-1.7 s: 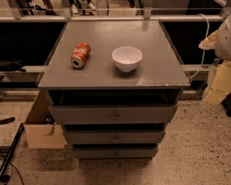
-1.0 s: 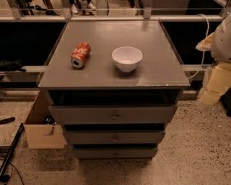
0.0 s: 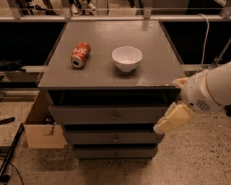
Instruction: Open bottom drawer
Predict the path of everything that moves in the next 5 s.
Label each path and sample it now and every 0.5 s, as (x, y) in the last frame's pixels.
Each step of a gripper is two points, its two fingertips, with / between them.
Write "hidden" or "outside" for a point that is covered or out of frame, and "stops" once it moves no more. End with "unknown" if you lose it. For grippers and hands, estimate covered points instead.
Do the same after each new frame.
robot gripper with yellow padded fingers: (174, 83)/(155, 130) (172, 87)/(152, 132) (173, 108)/(149, 148) (173, 132)/(148, 166) (174, 136)/(148, 168) (163, 143)/(139, 170) (161, 145)/(136, 173) (163, 143)/(138, 177) (169, 142)/(147, 178) (162, 140)/(143, 177) (154, 139)/(137, 176)

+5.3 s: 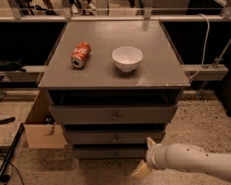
robot gripper with yellow padded fingers: (148, 138)/(133, 176) (145, 137)/(131, 173) (145, 138)/(131, 173) (140, 139)/(128, 174) (136, 144)/(125, 177) (135, 149)/(126, 181) (134, 152)/(127, 183) (133, 149)/(126, 180) (134, 148)/(126, 177) (136, 146)/(128, 174) (139, 144)/(131, 169)

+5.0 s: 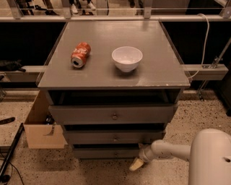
robot gripper with yellow padded fingers: (139, 144)/(131, 169) (140, 144)/(130, 170) (138, 145)/(129, 171) (137, 146)/(128, 172) (136, 145)/(127, 170) (136, 144)/(126, 168) (136, 144)/(126, 167) (136, 145)/(127, 168) (136, 145)/(128, 164) (135, 146)/(129, 159) (134, 147)/(130, 158)

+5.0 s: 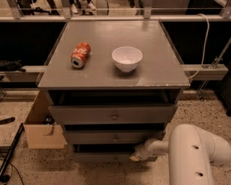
grey wooden drawer with knob: (115, 154) (115, 154) (115, 154) (115, 154) (115, 155) (115, 157) (115, 159) stops
robot gripper with yellow padded fingers: (134, 147)/(130, 158) (134, 148)/(130, 158) (134, 148)/(130, 158) (134, 148)/(129, 159) (135, 148)/(130, 162) (134, 154)/(131, 164) (135, 158)/(132, 167) (135, 157)/(132, 167) (136, 156)/(132, 168) (137, 156)/(132, 169) (137, 158)/(133, 169)

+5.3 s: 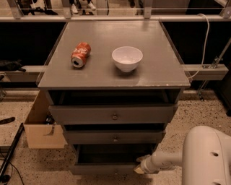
robot gripper with yellow padded fingers: (137, 160)/(134, 170) (137, 161)/(134, 171) (137, 161)/(134, 171) (139, 160)/(133, 176) (140, 160)/(133, 178) (139, 160)/(134, 173) (138, 161)/(134, 171) (138, 162)/(135, 173) stops

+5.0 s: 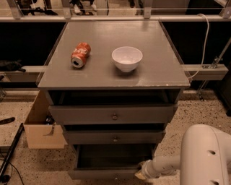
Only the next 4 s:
robot gripper with yellow padded fingers: (139, 164)/(135, 175) (139, 164)/(135, 175) (140, 164)/(135, 176) (140, 166)/(136, 177) (141, 167)/(136, 178) (141, 167)/(136, 178) (141, 167)/(136, 178) (142, 166)/(137, 180) (145, 163)/(137, 184)

